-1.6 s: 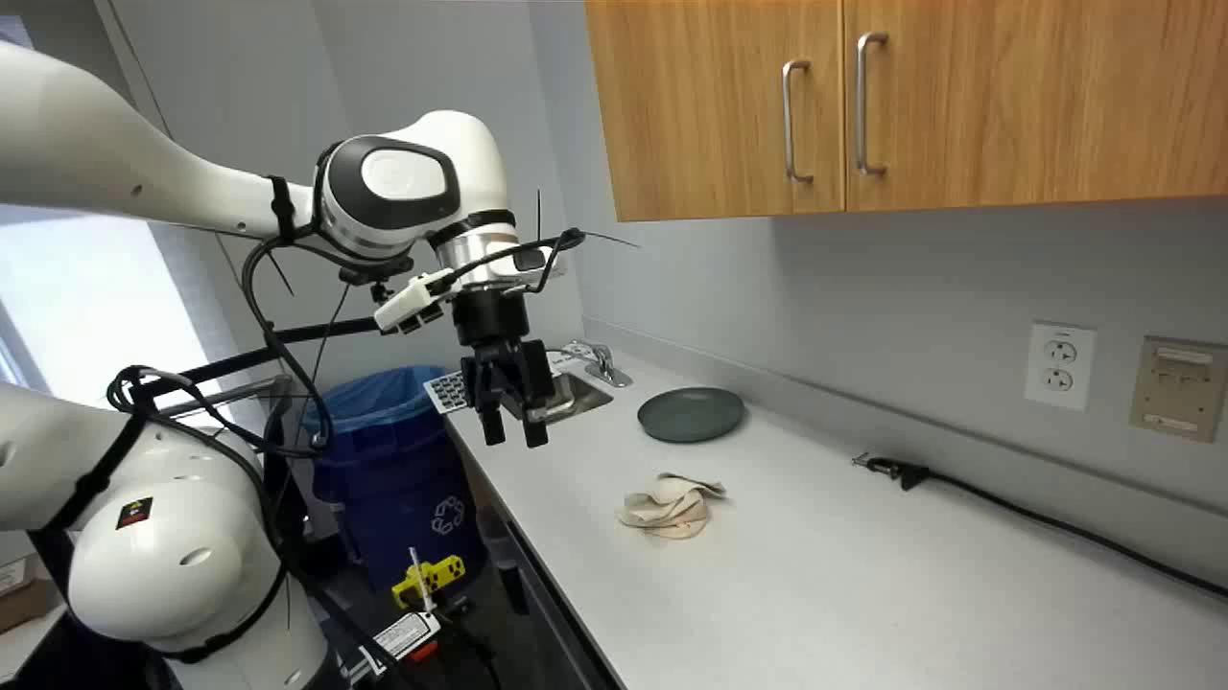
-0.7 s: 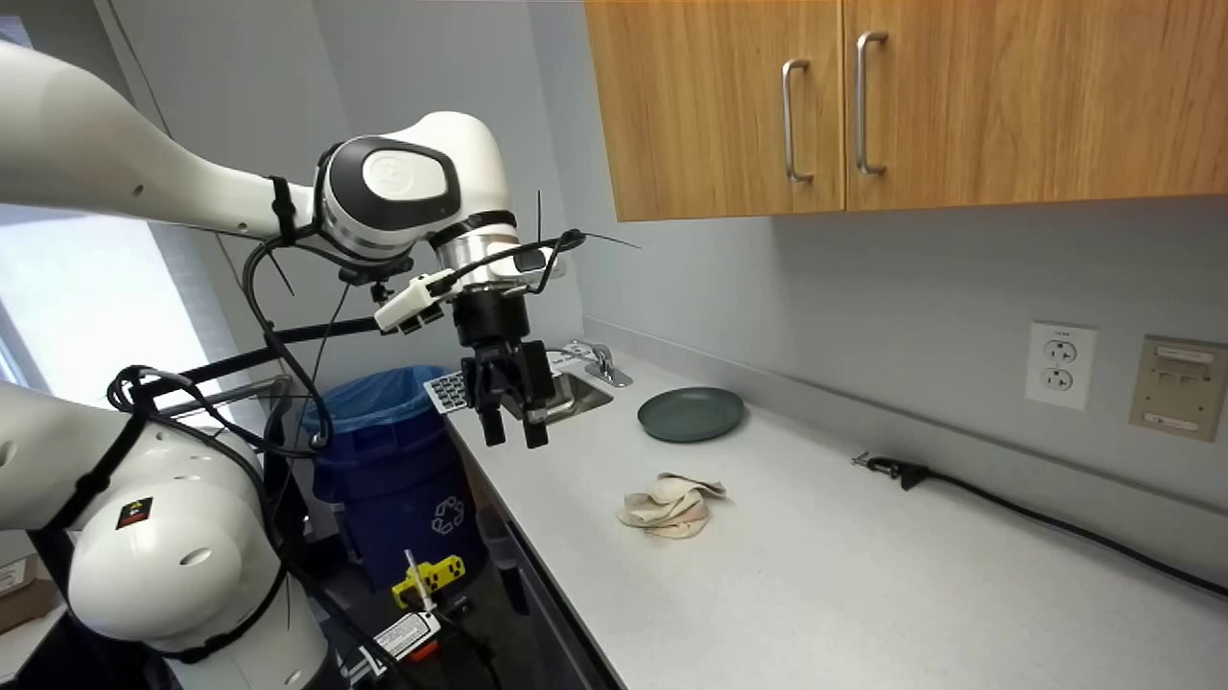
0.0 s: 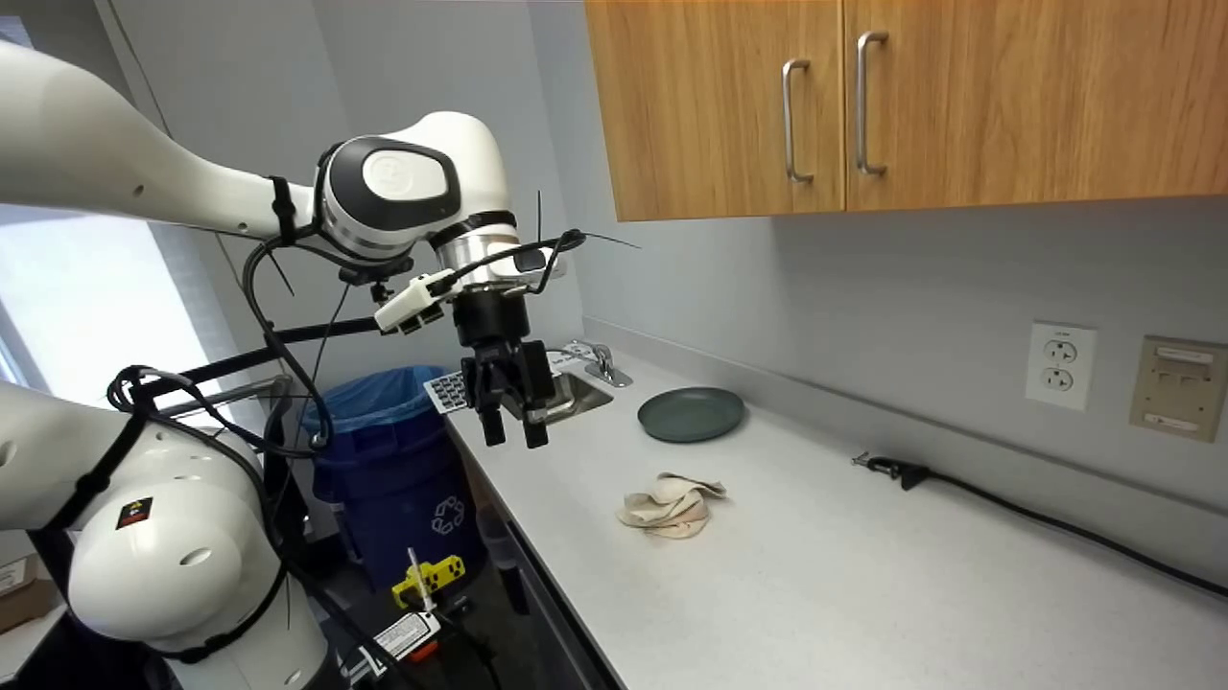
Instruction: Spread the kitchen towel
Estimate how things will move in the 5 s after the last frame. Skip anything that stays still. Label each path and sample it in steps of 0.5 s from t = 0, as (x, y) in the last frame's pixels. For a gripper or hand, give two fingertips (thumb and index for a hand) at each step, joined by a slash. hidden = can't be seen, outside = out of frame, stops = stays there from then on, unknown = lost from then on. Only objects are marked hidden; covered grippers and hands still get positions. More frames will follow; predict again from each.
human hand: outside outside outside outside outside (58, 521)/(86, 510) (54, 556)/(83, 571) outside outside (56, 544)/(87, 535) (48, 543)/(80, 543)
gripper: (539, 443)/(500, 443) (539, 443)/(500, 443) (548, 438)/(509, 438) (646, 339)/(601, 350) (661, 335)/(615, 346) (656, 356)/(609, 363) (663, 409)/(616, 405) (655, 454)/(608, 444) (656, 454)/(609, 444) (655, 496)/(609, 481) (657, 511)/(623, 499)

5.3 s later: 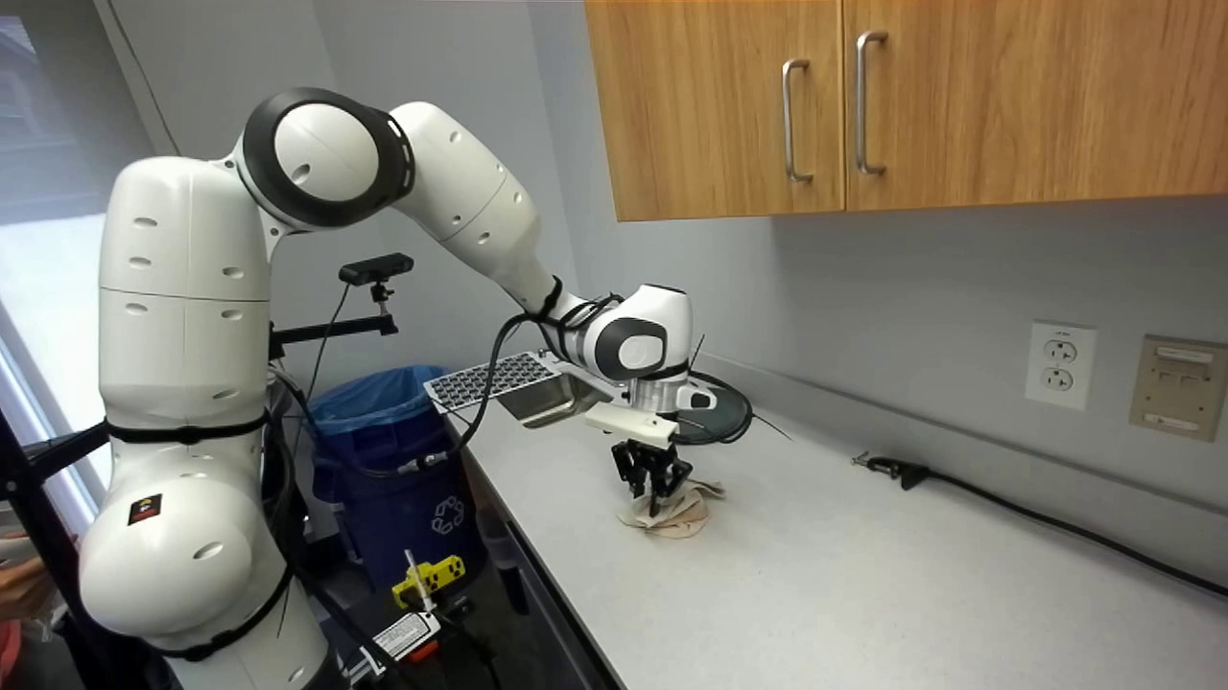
beige kitchen towel: (670, 506) (671, 507) (658, 493) (640, 488) (621, 481) (601, 473) (604, 472) (607, 470) (574, 458) (638, 469) (629, 466)
gripper: (655, 515)/(639, 508) (649, 505)/(648, 505) (633, 447)/(632, 447) (610, 411)/(608, 411) (600, 392)/(599, 392) (595, 385)/(594, 385) (587, 370)/(586, 370) (602, 370)/(601, 370) (580, 375)/(579, 375) (615, 373)/(614, 373) (624, 371)/(623, 371)

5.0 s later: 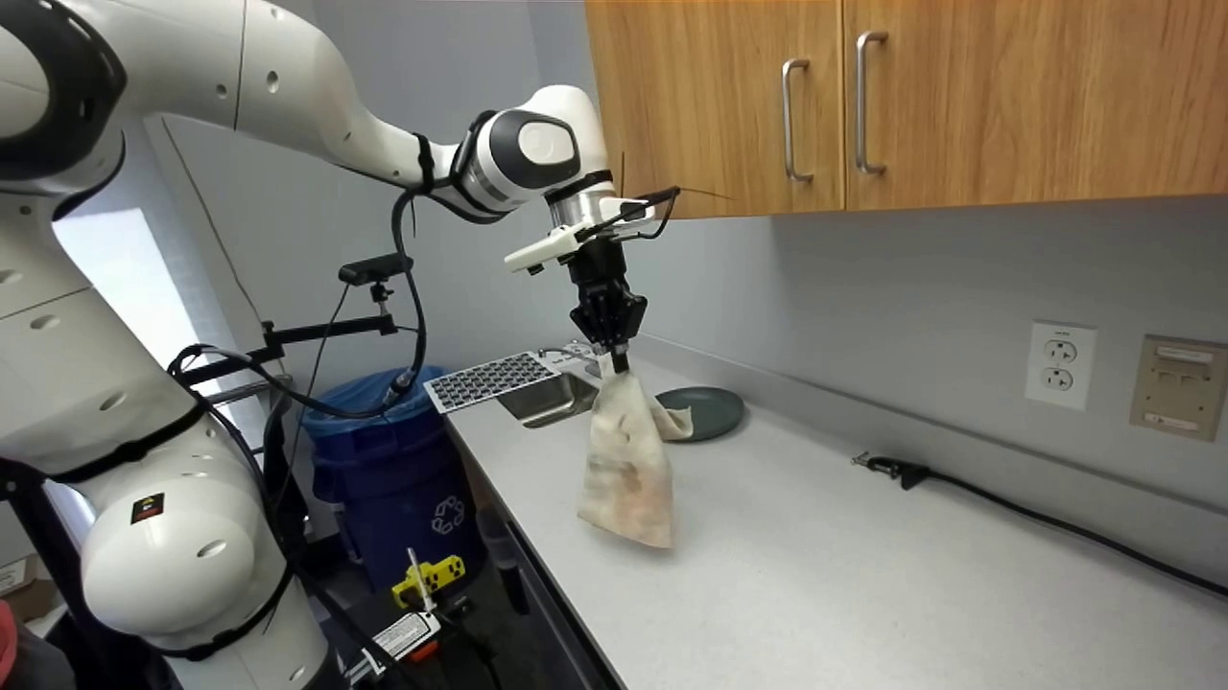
beige kitchen towel: (629, 466) (609, 461) (604, 472) (606, 489) (613, 505) (632, 518) (651, 530) (667, 541) (676, 549) (685, 556) (685, 556)
gripper: (624, 371)/(623, 371) (593, 370)/(592, 370) (571, 358)/(570, 358) (585, 395)/(584, 395) (604, 438)/(603, 438) (637, 457)/(636, 457) (692, 496)/(691, 495) (730, 513)/(729, 513) (729, 524)/(721, 520) (733, 520)/(709, 508) (708, 504)/(676, 482)

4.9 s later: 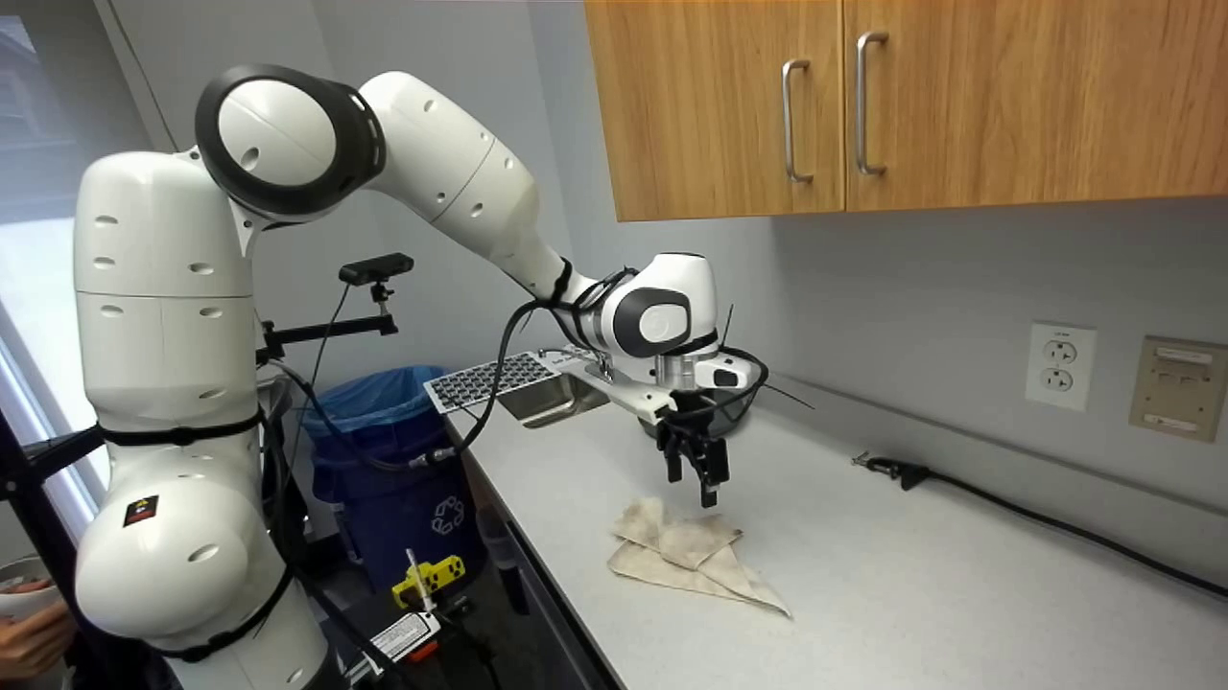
beige kitchen towel: (685, 556) (685, 556) (685, 556) (685, 556) (685, 556) (687, 554) (687, 554) (697, 550) (710, 546) (735, 529) (741, 529)
human hand: (35, 581)/(65, 602) (42, 584)/(72, 611) (4, 534)/(30, 546) (9, 544)/(41, 562) (23, 564)/(54, 583) (24, 550)/(52, 569) (27, 547)/(54, 569) (39, 526)/(72, 538) (54, 495)/(94, 493) (61, 483)/(102, 474) (54, 493)/(90, 496)
gripper: (710, 505)/(678, 483) (712, 521)/(673, 498) (715, 536)/(675, 511) (724, 531)/(683, 507) (725, 552)/(687, 523) (728, 561)/(692, 532) (731, 547)/(694, 520) (720, 542)/(699, 527) (727, 525)/(725, 524) (751, 487)/(750, 487) (748, 487)/(733, 481)

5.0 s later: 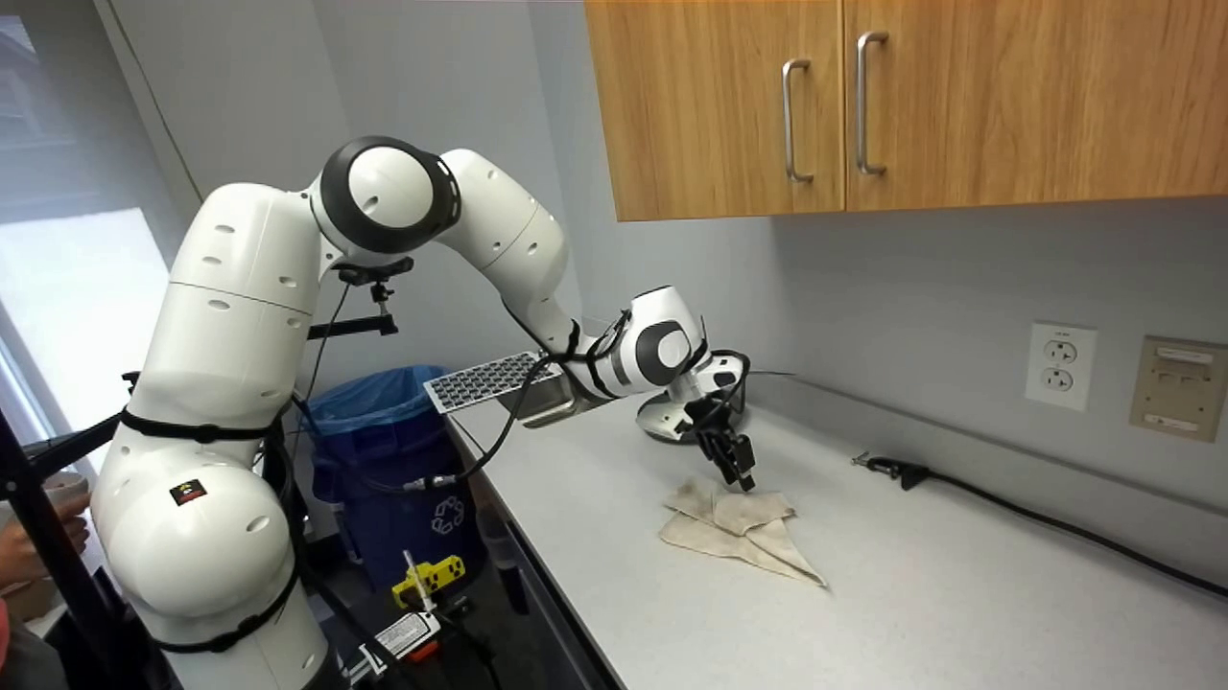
human hand: (54, 493)/(90, 496) (36, 498)/(74, 502) (48, 502)/(88, 516) (43, 501)/(81, 518) (30, 498)/(67, 512) (26, 502)/(60, 520) (14, 517)/(44, 536) (10, 518)/(38, 534) (10, 521)/(38, 540) stops
gripper: (748, 487)/(733, 481) (715, 506)/(689, 490) (699, 516)/(677, 497) (694, 518)/(670, 493) (693, 518)/(670, 492) (695, 517)/(673, 491) (698, 521)/(681, 493) (698, 521)/(681, 493) (693, 523)/(680, 493) (689, 519)/(683, 492) (691, 508)/(689, 500)

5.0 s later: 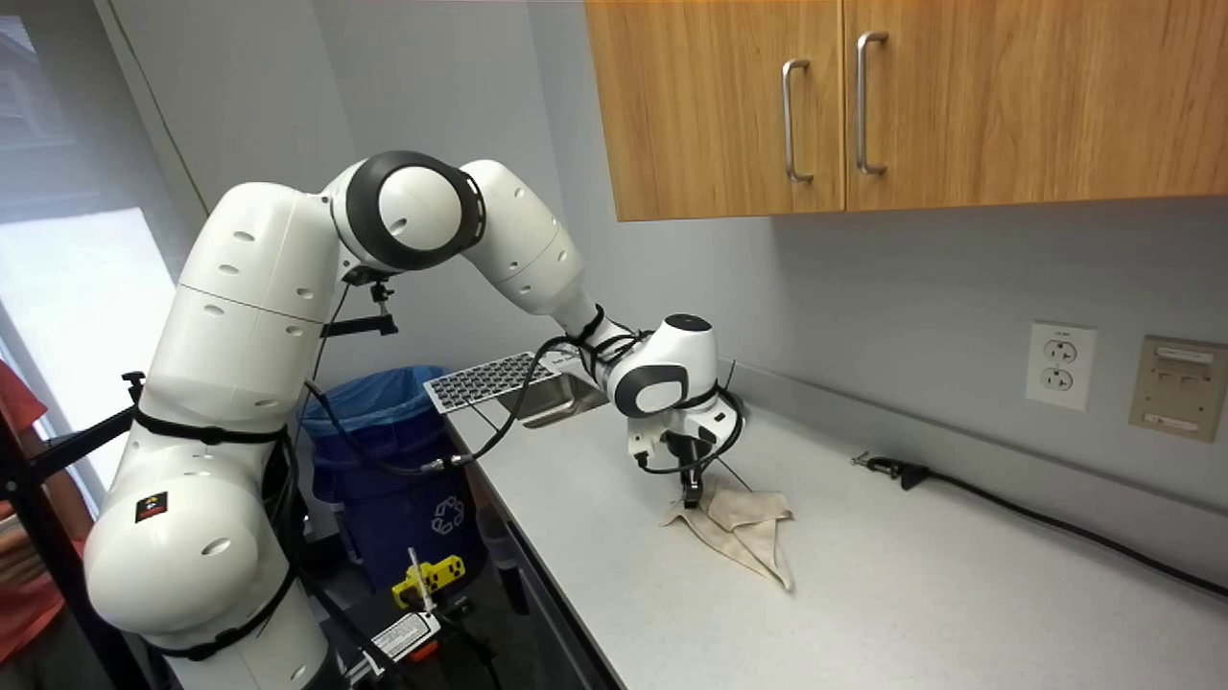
human hand: (15, 521)/(46, 544) (16, 516)/(47, 539) (27, 487)/(58, 514) (44, 454)/(82, 475) (68, 473)/(102, 495) (76, 472)/(105, 495) (71, 480)/(103, 503) (65, 487)/(100, 510) (55, 493)/(91, 518) (32, 496)/(65, 526) (27, 496)/(59, 527)
gripper: (691, 508)/(689, 500) (691, 511)/(687, 492) (690, 513)/(684, 479) (669, 501)/(665, 469) (658, 499)/(656, 468) (658, 495)/(656, 467) (667, 497)/(664, 466) (675, 501)/(672, 471) (680, 497)/(679, 484) (687, 490)/(687, 490) (696, 503)/(693, 487)

